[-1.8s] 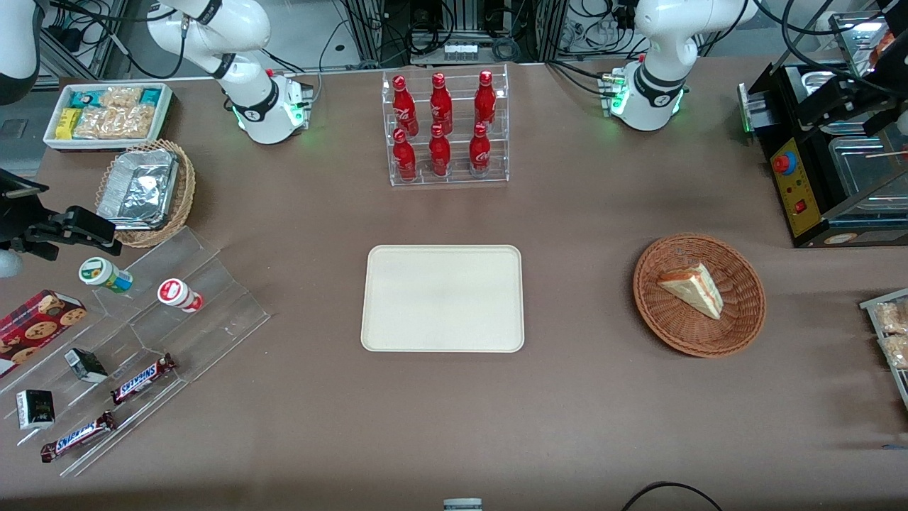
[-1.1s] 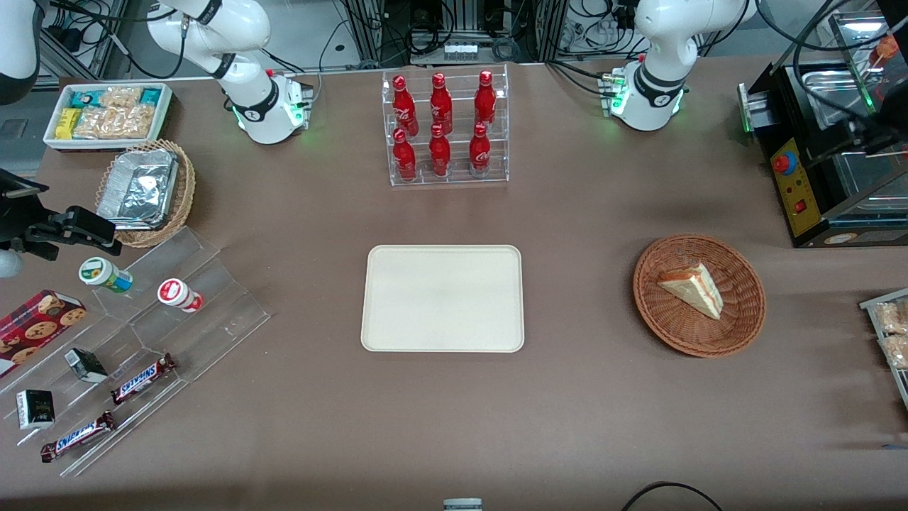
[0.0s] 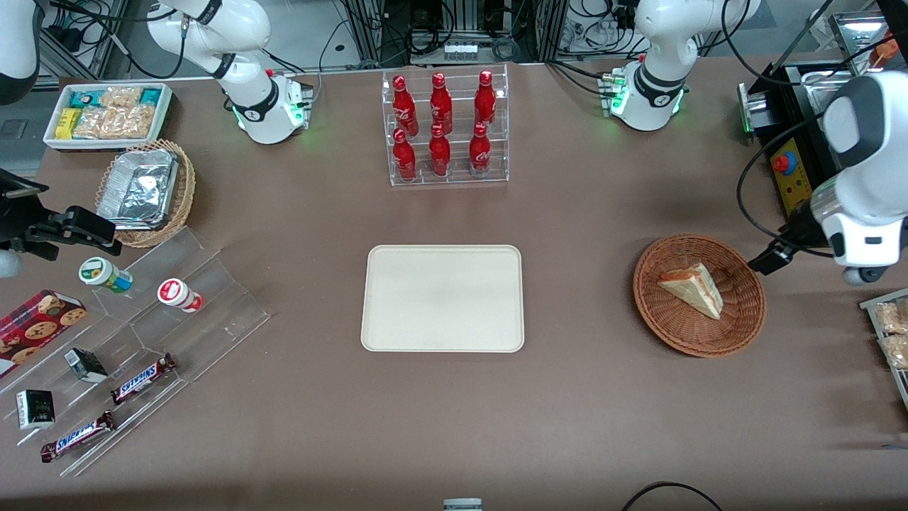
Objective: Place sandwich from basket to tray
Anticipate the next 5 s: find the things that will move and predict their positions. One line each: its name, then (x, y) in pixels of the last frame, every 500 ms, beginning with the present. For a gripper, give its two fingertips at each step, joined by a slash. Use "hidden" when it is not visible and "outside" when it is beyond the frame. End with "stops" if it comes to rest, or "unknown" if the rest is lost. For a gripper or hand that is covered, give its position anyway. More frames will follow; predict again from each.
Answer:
gripper: (754, 266)/(782, 234) (732, 282)/(753, 250) (711, 298)/(730, 266) (701, 300)/(719, 269) (695, 302)/(712, 270) (690, 298)/(707, 266) (686, 294)/(703, 263) (688, 288)/(697, 271) (692, 283)/(695, 277) (704, 273)/(708, 268) (678, 266)/(683, 261)

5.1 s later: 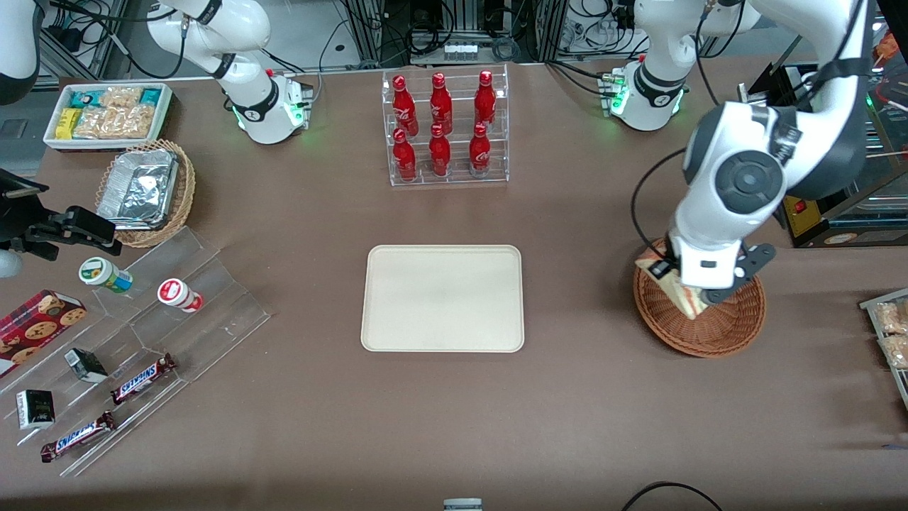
triangular sandwich: (674, 284) (618, 287) (558, 295) (510, 292) (493, 299) (489, 302) stops
gripper: (667, 266)/(673, 261) (609, 260)/(616, 257) (548, 269)/(556, 266) (505, 270)/(513, 269) (491, 280)/(498, 279) (488, 285)/(495, 284) (472, 280)/(492, 279) (464, 284)/(502, 282) (475, 274)/(518, 263) (536, 262)/(582, 243) (607, 256)/(653, 229)

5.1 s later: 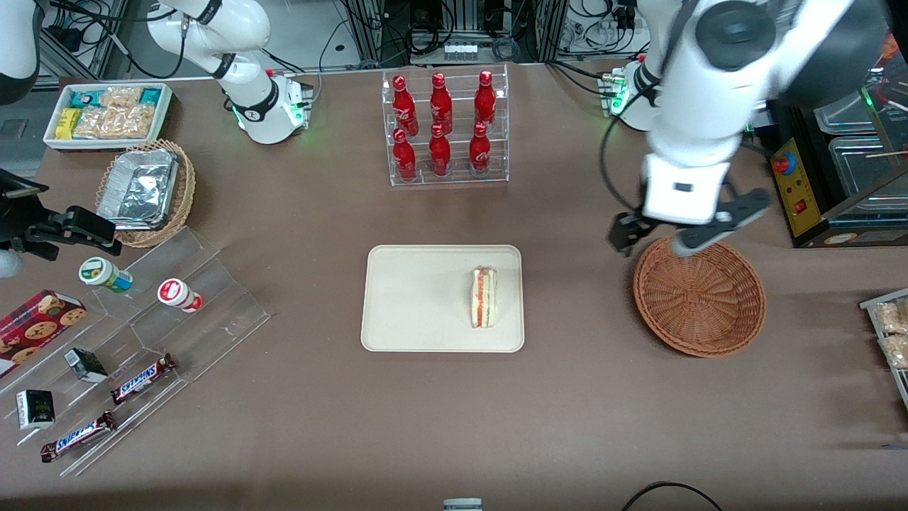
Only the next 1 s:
gripper: (626, 252)/(673, 226) (735, 211)/(786, 188) (798, 151)/(857, 138)

